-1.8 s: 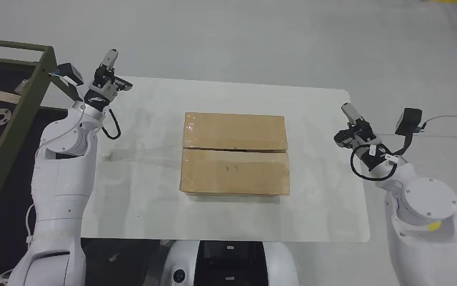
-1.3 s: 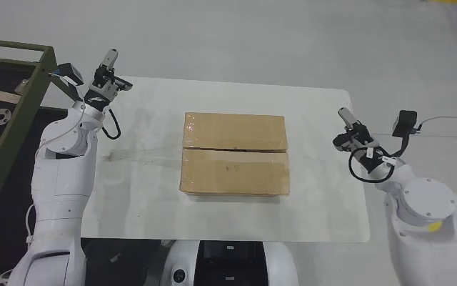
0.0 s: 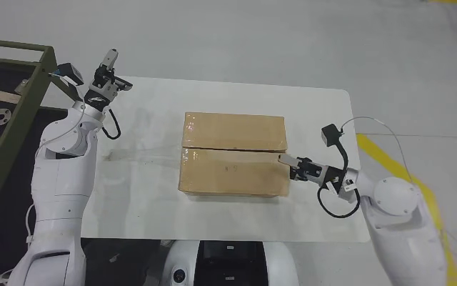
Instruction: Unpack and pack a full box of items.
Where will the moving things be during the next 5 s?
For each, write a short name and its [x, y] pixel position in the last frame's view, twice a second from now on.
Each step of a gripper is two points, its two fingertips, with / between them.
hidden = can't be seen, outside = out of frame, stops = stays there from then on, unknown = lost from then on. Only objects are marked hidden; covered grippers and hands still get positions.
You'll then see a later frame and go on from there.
robot's right gripper: [279, 157]/[287, 167] [287, 167]/[288, 172] [293, 184]/[288, 183] [289, 219]/[284, 207] [274, 227]/[276, 221] [267, 216]/[274, 220] [262, 205]/[272, 215] [261, 209]/[270, 216] [277, 202]/[279, 207] [322, 163]/[313, 174] [342, 138]/[323, 158]

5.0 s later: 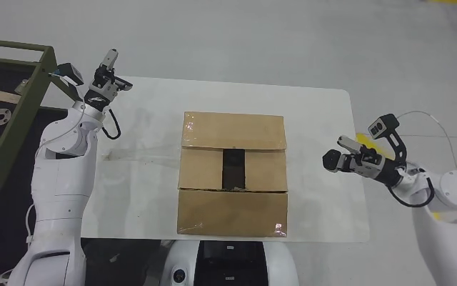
robot's left gripper: [127, 76]/[113, 50] [127, 76]/[113, 50] [146, 91]/[134, 78] [170, 123]/[158, 123] [184, 135]/[172, 130] [195, 157]/[188, 153] [192, 159]/[185, 151] [194, 144]/[184, 132] [197, 125]/[184, 110] [196, 98]/[187, 75] [197, 81]/[195, 48]

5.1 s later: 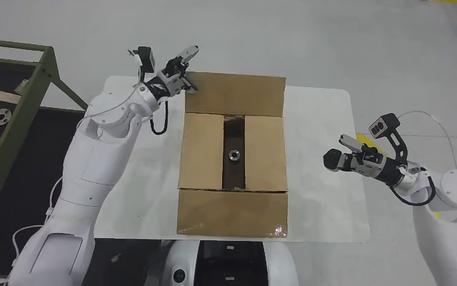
robot's left gripper: [196, 80]/[195, 46] [189, 78]/[195, 43] [186, 90]/[197, 59] [186, 96]/[201, 69] [178, 83]/[187, 53] [153, 86]/[158, 67] [115, 77]/[121, 63] [109, 77]/[113, 60] stops
robot's right gripper: [343, 136]/[324, 157] [343, 136]/[324, 157] [343, 136]/[324, 157] [343, 136]/[324, 157] [343, 136]/[324, 157] [343, 136]/[324, 157] [343, 136]/[324, 157] [343, 136]/[324, 157] [343, 136]/[324, 157] [305, 144]/[294, 163] [252, 147]/[257, 166]

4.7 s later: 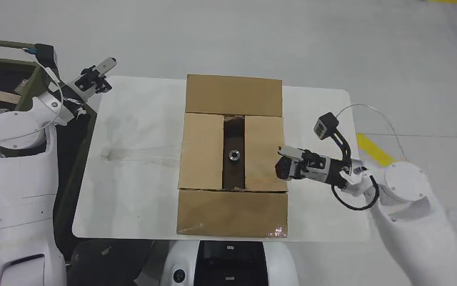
robot's left gripper: [109, 77]/[113, 60] [109, 77]/[113, 60] [109, 77]/[113, 60] [109, 77]/[113, 60] [109, 77]/[113, 60] [109, 77]/[113, 60] [109, 77]/[113, 60] [109, 77]/[113, 60] [129, 86]/[128, 81] [148, 94]/[138, 87] [156, 99]/[154, 83]
robot's right gripper: [281, 148]/[276, 167] [237, 149]/[247, 167] [234, 150]/[245, 167] [220, 156]/[234, 171] [201, 161]/[219, 175] [201, 168]/[210, 180] [178, 175]/[191, 178] [149, 182]/[170, 176] [140, 183]/[165, 178] [144, 183]/[169, 179] [149, 187]/[171, 182]

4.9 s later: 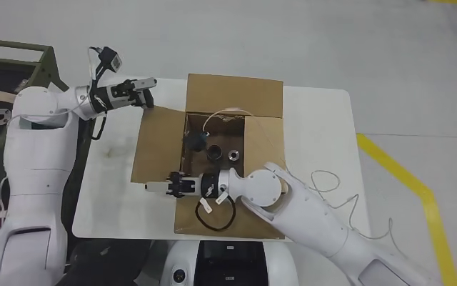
robot's left gripper: [157, 97]/[154, 81] [158, 106]/[161, 90] [171, 117]/[182, 105] [175, 118]/[184, 106] [168, 111]/[175, 100] [184, 105]/[199, 98] [208, 114]/[232, 105] [211, 115]/[234, 106] [226, 132]/[249, 126] [241, 138]/[266, 129] [250, 137]/[275, 124]
robot's right gripper: [146, 187]/[170, 182] [184, 165]/[194, 169] [230, 155]/[225, 163] [244, 157]/[235, 165] [267, 160]/[250, 170] [282, 169]/[260, 178] [280, 179]/[259, 187] [275, 179]/[256, 188] [269, 186]/[254, 193] [265, 193]/[254, 198] [255, 196]/[249, 201]

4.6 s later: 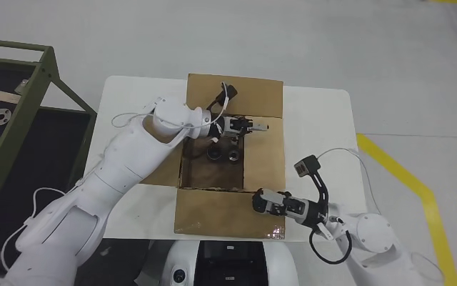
robot's left gripper: [243, 137]/[268, 127] [253, 137]/[277, 124] [263, 138]/[283, 127] [262, 134]/[281, 123] [225, 119]/[234, 107] [196, 122]/[197, 112] [164, 106]/[151, 94] [146, 98]/[126, 80] [137, 92]/[115, 72] stops
robot's right gripper: [263, 193]/[253, 198] [254, 198]/[249, 202] [251, 195]/[248, 202] [265, 190]/[256, 192] [299, 192]/[279, 187] [336, 161]/[309, 166] [340, 134]/[316, 152] [313, 133]/[299, 155] [296, 127]/[286, 149] [303, 122]/[294, 143] [265, 130]/[278, 144]

